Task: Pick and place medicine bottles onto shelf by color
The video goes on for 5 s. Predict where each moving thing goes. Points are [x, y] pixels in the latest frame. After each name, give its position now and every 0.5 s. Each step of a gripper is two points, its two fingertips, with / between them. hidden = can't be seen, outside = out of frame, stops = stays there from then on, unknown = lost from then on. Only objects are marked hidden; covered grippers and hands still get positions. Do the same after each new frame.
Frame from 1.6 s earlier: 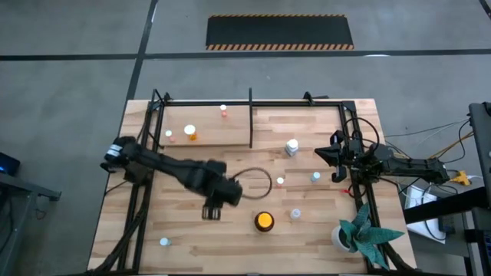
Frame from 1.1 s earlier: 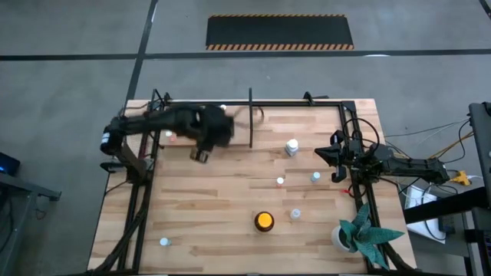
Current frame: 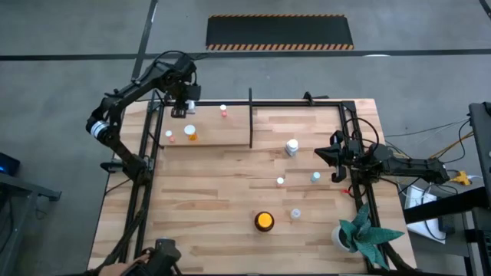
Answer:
robot's left gripper: [188, 100]/[187, 107] [189, 102]/[188, 109] [190, 104]/[189, 111] [190, 103]/[189, 111] [188, 100]/[188, 109] [198, 104]/[200, 114] [221, 135]/[222, 146] [202, 117]/[203, 120] [192, 115]/[192, 115] [185, 113]/[185, 113] [188, 99]/[188, 99]

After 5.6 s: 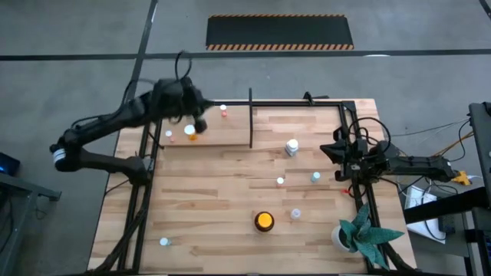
brown bottle with yellow cap: [264, 222] [264, 222] [264, 222] [264, 222] [264, 222] [264, 222] [264, 221] [263, 221] [263, 221] [253, 197] [241, 168]
robot's left gripper: [215, 103]/[215, 103] [227, 173]/[227, 173] [233, 196]/[233, 196] [232, 209]/[232, 209] [232, 211]/[232, 211] [232, 211]/[232, 211] [232, 210]/[232, 210] [229, 207]/[229, 207] [227, 204]/[227, 204] [219, 190]/[219, 190] [207, 182]/[207, 182]
robot's right gripper: [317, 148]/[317, 148] [306, 153]/[306, 153] [295, 177]/[295, 177] [284, 206]/[284, 206] [277, 233]/[277, 233] [270, 245]/[269, 243] [265, 232]/[262, 212] [263, 233]/[262, 214] [263, 228]/[262, 217] [259, 225]/[256, 213] [243, 173]/[240, 161]

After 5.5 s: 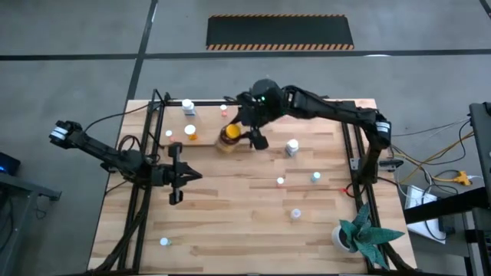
brown bottle with yellow cap: [229, 138] [225, 134] [224, 136] [225, 136] [225, 131] [226, 131] [226, 128] [226, 129] [227, 126] stops
robot's right gripper: [234, 137]/[230, 125] [228, 133]/[224, 122] [227, 133]/[223, 123] [226, 133]/[222, 123] [226, 127]/[224, 117] [226, 128]/[223, 115] [223, 122]/[221, 109] [220, 131]/[219, 129] [225, 126]/[225, 125] [228, 118]/[228, 118] [221, 106]/[221, 106]

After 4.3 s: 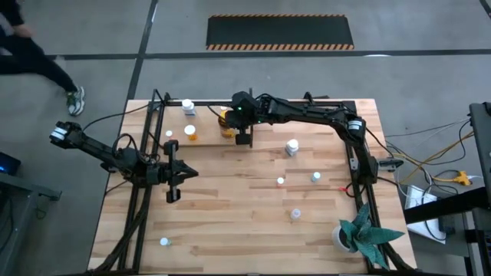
robot's left gripper: [198, 174]/[198, 174] [198, 174]/[198, 174] [198, 174]/[198, 174] [198, 174]/[198, 174] [198, 174]/[198, 174] [198, 174]/[198, 174] [198, 174]/[198, 174] [208, 175]/[208, 175] [226, 190]/[226, 190] [192, 230]/[192, 230] [171, 249]/[172, 250]
robot's right gripper: [229, 120]/[229, 120] [224, 112]/[224, 112] [223, 109]/[223, 109] [229, 117]/[229, 117] [232, 117]/[232, 116] [235, 136]/[235, 136] [247, 168]/[247, 168] [261, 167]/[261, 167] [265, 168]/[264, 168] stops

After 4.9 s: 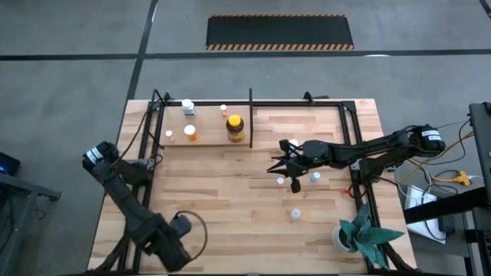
robot's left gripper: [174, 246]/[174, 247] [163, 246]/[172, 251] [159, 241]/[169, 247] [159, 238]/[168, 243] [162, 240]/[167, 243] [202, 234]/[205, 238] [218, 179]/[221, 183] [218, 139]/[221, 143] [206, 117]/[208, 122] [206, 108]/[208, 112] [205, 107]/[208, 111]
robot's right gripper: [266, 170]/[266, 170] [266, 171]/[266, 170] [266, 171]/[266, 170] [266, 171]/[266, 171] [266, 171]/[266, 171] [267, 172]/[267, 171] [273, 171]/[273, 171] [281, 173]/[280, 173] stops

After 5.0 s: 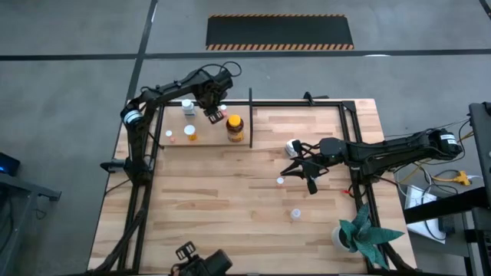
robot's left gripper: [205, 107]/[208, 111] [206, 107]/[208, 111] [206, 107]/[209, 111] [207, 107]/[209, 111] [206, 108]/[209, 111] [208, 107]/[210, 111] [208, 107]/[211, 111] [205, 108]/[210, 114] [205, 101]/[210, 107] [227, 125]/[230, 135] [227, 138]/[229, 148]

